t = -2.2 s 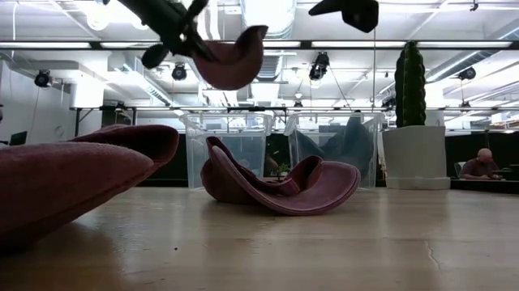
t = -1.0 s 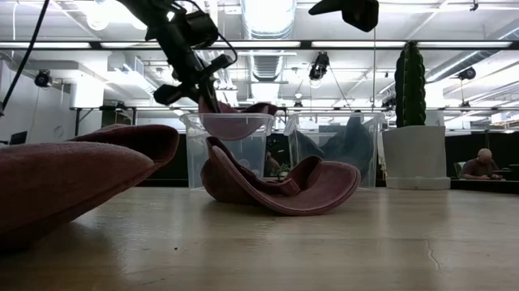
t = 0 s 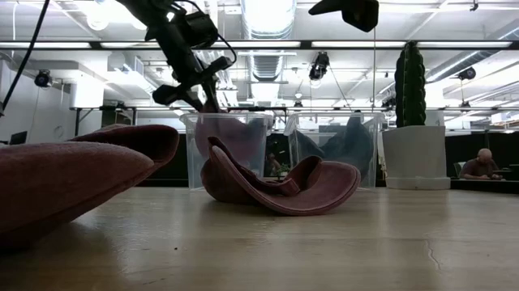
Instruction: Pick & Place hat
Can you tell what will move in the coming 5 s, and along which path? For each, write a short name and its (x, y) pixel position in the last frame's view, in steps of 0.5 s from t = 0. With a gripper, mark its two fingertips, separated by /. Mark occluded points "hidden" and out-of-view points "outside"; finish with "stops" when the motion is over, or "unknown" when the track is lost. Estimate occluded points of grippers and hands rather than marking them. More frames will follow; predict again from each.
pink hat: (231, 141) (229, 159) (229, 165) stops
pink hat: (279, 182) (279, 182) (279, 182) (279, 182) (279, 182) (279, 182) (277, 169) (274, 156) (287, 75) (306, 26) (311, 30)
robot's left gripper: (206, 116)/(215, 111) (205, 115)/(214, 111) (206, 88)/(214, 81) (191, 68)/(200, 59) (171, 98)/(181, 89) (178, 97)/(188, 88) (176, 100)/(187, 91) (176, 100)/(187, 91) (184, 96)/(194, 86) (249, 24)/(254, 8) (259, 3)/outside
robot's right gripper: outside/(311, 11) outside/(311, 10) outside/(328, 23) (350, 62)/(362, 86) (342, 104)/(356, 126) (336, 127)/(351, 147) (318, 179)/(336, 195) (315, 176)/(316, 177) (308, 54)/(308, 54) (337, 26)/(337, 26) (333, 33)/(334, 33)

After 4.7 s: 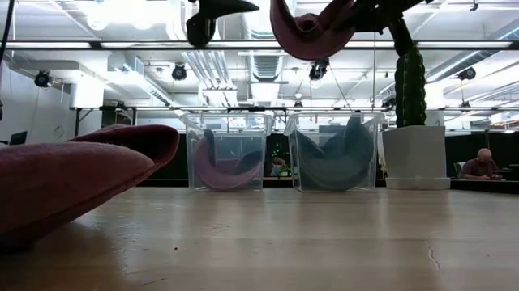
pink hat: (312, 27) (310, 32) (310, 27) (306, 23) (297, 19) (280, 20) (259, 25) (253, 36) (245, 58) (236, 81) (231, 98)
robot's left gripper: (256, 6)/outside (260, 13)/outside (250, 31)/(263, 4) (251, 26)/outside (249, 24)/outside (245, 31)/(260, 9) (242, 39)/(256, 20) (247, 31)/(248, 30) (233, 40)/(234, 39) (223, 74)/(224, 73) (221, 101)/(222, 100)
robot's right gripper: (336, 29)/(336, 30) (333, 32)/(334, 32) (334, 28)/(334, 28) (334, 28)/(335, 28) (324, 32)/(324, 32) (309, 15)/(310, 16) (283, 20)/(283, 21) (281, 22)/(285, 25) (292, 21)/(302, 36) outside/(316, 17) outside/(318, 15)

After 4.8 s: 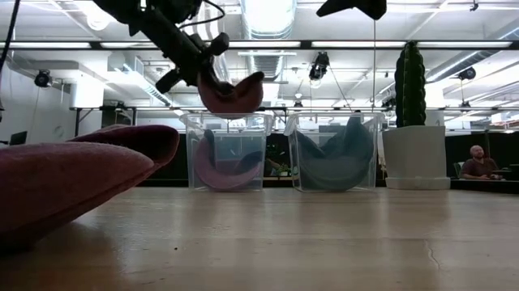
pink hat: (230, 95) (233, 104) (236, 114) (235, 122) (232, 137) (231, 156) stops
robot's left gripper: (217, 90)/(218, 90) (223, 112)/(224, 111) (225, 112)/(228, 110) (224, 112)/(229, 110) (218, 113)/(231, 106) (205, 89)/(218, 86) (213, 51)/(220, 34) (128, 22)/outside (0, 38)/(41, 12) outside outside

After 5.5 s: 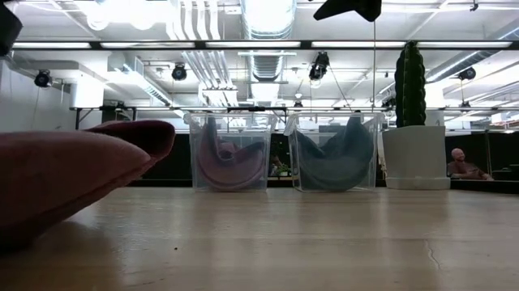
pink hat: (63, 175) (72, 176) (93, 164) (162, 103) (230, 41) (239, 94) (237, 120) (233, 135) (232, 143) (229, 145) (228, 145)
robot's left gripper: outside outside outside/(3, 138) (167, 20)/(168, 19) (206, 34)/(206, 33) (217, 89)/(218, 88) (213, 112)/(214, 111) (209, 120)/(213, 118) (210, 120)/(216, 117) (206, 120)/(221, 113) (212, 100)/(225, 93)

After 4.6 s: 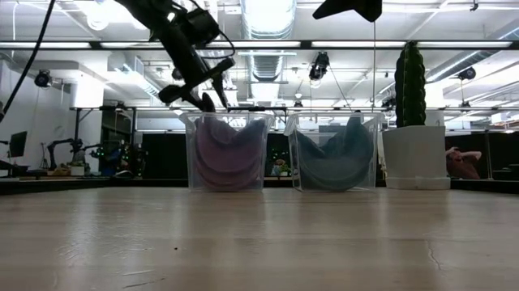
pink hat: (229, 145) (228, 145) (228, 146) (228, 146) (229, 148) (238, 149) stops
clear plastic bin: (226, 151) (226, 151) (226, 151) (226, 151) (226, 151) (238, 151) (238, 151) (238, 151) (238, 151) (235, 151) (231, 151)
robot's left gripper: (209, 115)/(223, 108) (213, 91)/(226, 84) (196, 113)/(210, 109) (201, 122)/(215, 116) (207, 127)/(221, 122) (212, 117)/(224, 110) (229, 81)/(239, 69) (233, 78)/(246, 65) (210, 115)/(225, 105) (204, 119)/(220, 113) (202, 121)/(217, 116)

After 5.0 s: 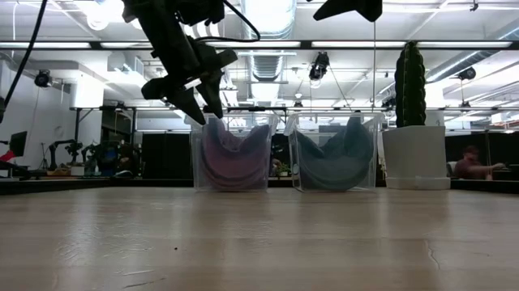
robot's left gripper: (202, 121)/(217, 116) (210, 77)/(224, 67) (168, 52)/(178, 41) (153, 71)/(159, 59) (156, 74)/(159, 62) (159, 70)/(155, 54) (155, 73)/(148, 58) (154, 83)/(147, 72) (151, 66)/(145, 53) (139, 81)/(132, 70) (138, 90)/(131, 81)
robot's right gripper: (309, 0)/(316, 17) (337, 0)/(340, 14) (389, 14)/(391, 24) (427, 31)/(426, 43) (436, 38)/(433, 53) (431, 26)/(423, 43) (427, 36)/(415, 53) (430, 45)/(416, 61) (430, 33)/(416, 49) (436, 40)/(419, 56) (433, 49)/(416, 64)

